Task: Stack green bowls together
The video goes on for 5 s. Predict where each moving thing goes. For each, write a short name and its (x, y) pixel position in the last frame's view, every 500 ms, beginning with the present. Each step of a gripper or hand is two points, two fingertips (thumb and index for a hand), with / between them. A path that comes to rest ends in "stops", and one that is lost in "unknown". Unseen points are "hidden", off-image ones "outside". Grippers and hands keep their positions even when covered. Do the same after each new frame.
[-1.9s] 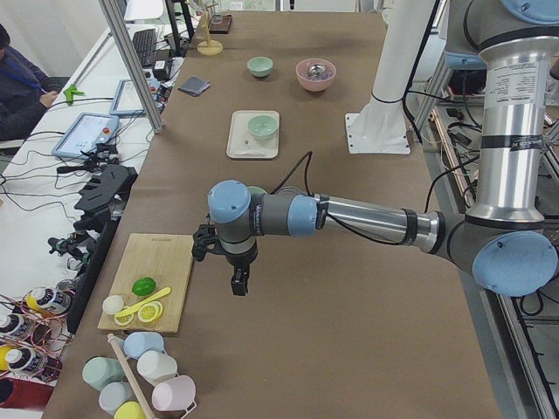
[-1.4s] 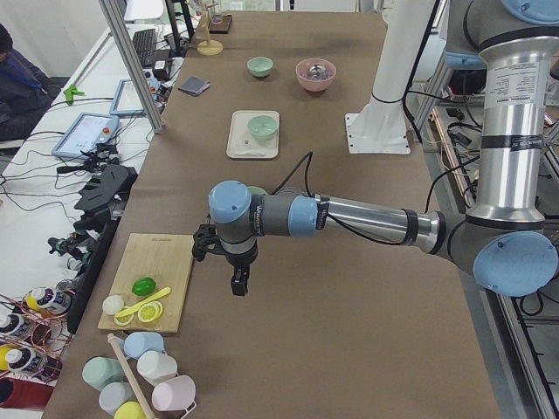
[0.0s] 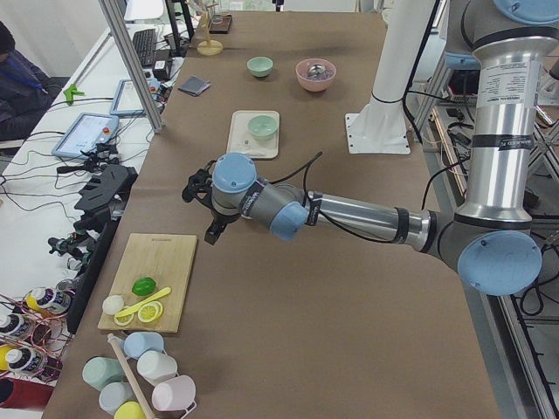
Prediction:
green bowl: hidden hidden hidden (250, 205) (250, 205) (251, 184) (252, 153) (253, 124) (256, 118) (259, 121) (261, 123)
hand on the right: outside outside outside outside outside outside outside outside outside (50, 91)/(55, 97) (42, 94)/(44, 106)
robot's left gripper: (215, 237)/(231, 212) (231, 225)/(242, 203) (239, 220)/(246, 202) (245, 218)/(247, 213) (245, 218)/(247, 215) (244, 205)/(244, 204) (239, 165)/(239, 164) (248, 134)/(249, 133) (253, 128)/(253, 127) (258, 131)/(258, 130) (258, 132)/(258, 131)
robot's right gripper: (278, 12)/(274, 4) (276, 28)/(274, 20) (274, 36)/(273, 27) stops

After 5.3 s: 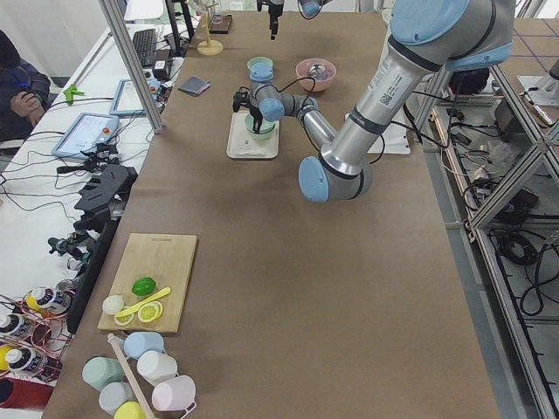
robot's left gripper: (257, 133)/(257, 133) (257, 133)/(257, 133) (257, 133)/(257, 133) (257, 133)/(257, 133) (257, 134)/(257, 132) (255, 134)/(259, 119) (240, 156)/(249, 140) (223, 199)/(235, 179) (226, 225)/(236, 203) stops
robot's right gripper: (273, 39)/(272, 30) (273, 39)/(272, 30) (273, 39)/(272, 30) (273, 39)/(271, 30) (273, 40)/(271, 30) (272, 40)/(271, 30) (269, 43)/(267, 33) (260, 53)/(260, 44) (260, 59)/(261, 50) (263, 60)/(264, 54) (262, 61)/(263, 57)

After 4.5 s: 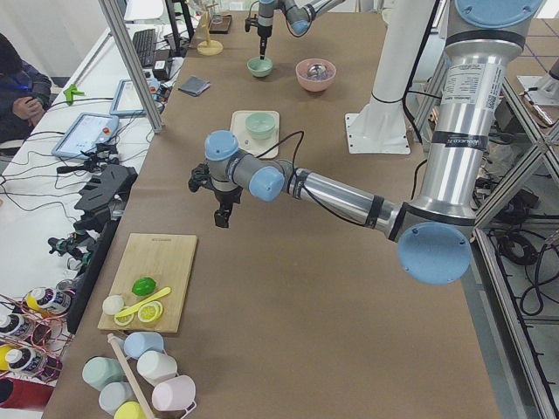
green bowl: (259, 66) (260, 67) (260, 67) (256, 73) (252, 78) (249, 84) (253, 98) (257, 111) (259, 119) stops
robot's left gripper: (225, 226)/(237, 204) (225, 226)/(236, 204) (225, 227)/(236, 205) (226, 228)/(236, 206) (224, 237)/(234, 214) (220, 287)/(233, 260) (225, 324)/(239, 294) stops
robot's right gripper: (263, 60)/(264, 54) (262, 61)/(263, 57) (262, 60)/(262, 60) (259, 61)/(259, 60) (252, 64)/(252, 63) (254, 77)/(255, 77) (263, 95)/(264, 95) (265, 108)/(265, 108) (267, 112)/(267, 112) stops

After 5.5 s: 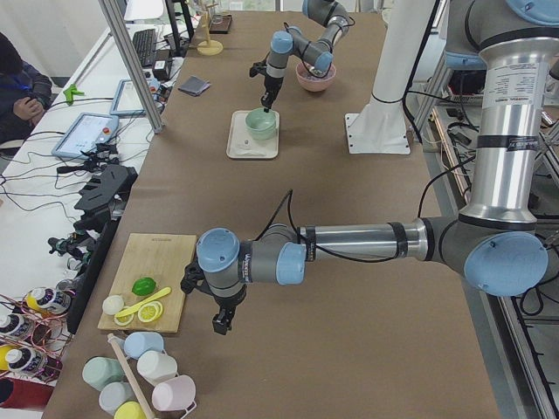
robot's left gripper: (228, 327)/(242, 296) (230, 329)/(244, 298) (236, 333)/(249, 301) (240, 332)/(251, 301) (244, 314)/(254, 283) (248, 305)/(257, 275) (249, 307)/(258, 276) (254, 315)/(262, 283) (264, 322)/(271, 289) stops
robot's right gripper: (267, 112)/(268, 111) (259, 110)/(267, 102) (249, 86)/(255, 76) (252, 51)/(252, 40) (265, 22)/(262, 12) (286, 10)/(282, 1) (296, 9)/(294, 0) stops

